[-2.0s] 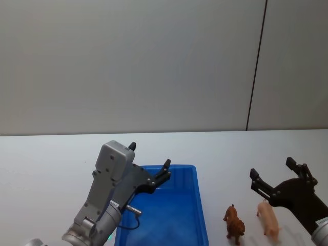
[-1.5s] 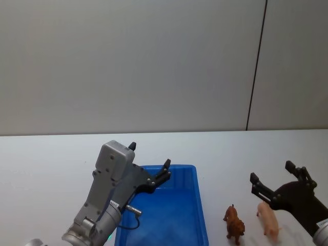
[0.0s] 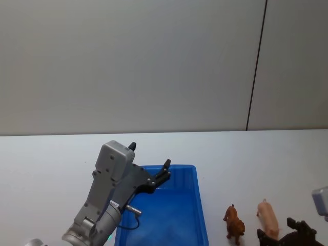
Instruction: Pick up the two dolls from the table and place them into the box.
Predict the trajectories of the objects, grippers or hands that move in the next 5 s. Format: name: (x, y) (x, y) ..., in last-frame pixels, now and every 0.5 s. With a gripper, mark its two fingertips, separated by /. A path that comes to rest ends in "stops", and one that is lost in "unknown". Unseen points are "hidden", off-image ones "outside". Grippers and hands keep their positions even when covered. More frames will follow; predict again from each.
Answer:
pink toy pig: (269, 220) (269, 220) (270, 209) (260, 179) (221, 170) (179, 199) (160, 221) stops
robot's right gripper: (259, 233)/(288, 222) (261, 231)/(278, 225) (272, 219)/(281, 216) (262, 191)/(272, 188) (228, 176)/(236, 172) (185, 187)/(197, 179) (171, 198)/(194, 181) (191, 201)/(217, 182) (209, 211)/(237, 194) (216, 224)/(244, 208) (222, 235)/(247, 221)

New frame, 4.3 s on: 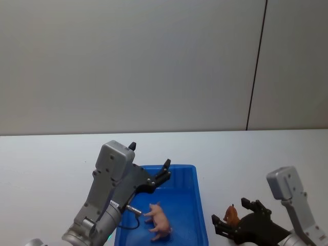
brown toy lion: (234, 224) (234, 224) (236, 222) (233, 212) (224, 193) (207, 182) (173, 205) (147, 235) stops
robot's left gripper: (133, 143)/(166, 159) (133, 143)/(166, 159) (133, 143)/(166, 159) (133, 143)/(166, 159) (133, 143)/(166, 159) (133, 143)/(166, 159) (133, 143)/(166, 159) (133, 143)/(166, 159) (133, 143)/(166, 159) (128, 146)/(161, 162) (91, 165)/(127, 179)
robot's right gripper: (214, 219)/(242, 202) (219, 231)/(247, 216) (226, 236)/(246, 226) (232, 227)/(242, 221) (228, 208)/(239, 201) (205, 193)/(215, 186) (177, 200)/(192, 187) (178, 200)/(203, 179) (207, 202)/(232, 181) (218, 204)/(244, 184) (221, 205)/(247, 185)

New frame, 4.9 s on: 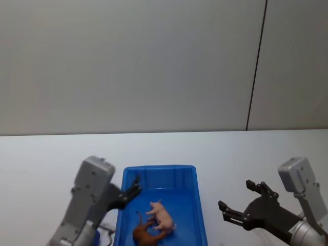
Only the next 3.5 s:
blue toy duck: (89, 235) (89, 235) (89, 235) (89, 235) (90, 234) (90, 232) (92, 212) (119, 191)
robot's left gripper: (103, 159)/(137, 174) (61, 186)/(98, 198) (55, 205)/(91, 216) (63, 218)/(96, 229) (70, 223)/(101, 235) (82, 225)/(101, 234) (86, 204)/(101, 211) (113, 175)/(129, 185)

